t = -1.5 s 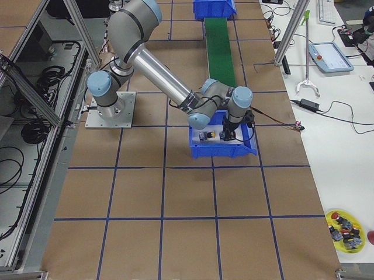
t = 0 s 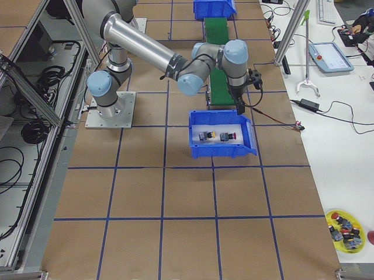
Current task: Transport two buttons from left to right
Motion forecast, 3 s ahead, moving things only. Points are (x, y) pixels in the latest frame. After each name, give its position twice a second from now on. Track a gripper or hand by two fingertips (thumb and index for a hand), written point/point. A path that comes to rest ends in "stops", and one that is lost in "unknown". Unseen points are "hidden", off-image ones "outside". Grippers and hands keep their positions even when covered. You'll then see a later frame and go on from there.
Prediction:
human hand: (352, 30)/(351, 32) (345, 31)/(342, 33) stops
robot's right gripper: (234, 100)/(239, 114) (226, 64)/(227, 79) (207, 37)/(205, 50) (203, 35)/(202, 46) stops

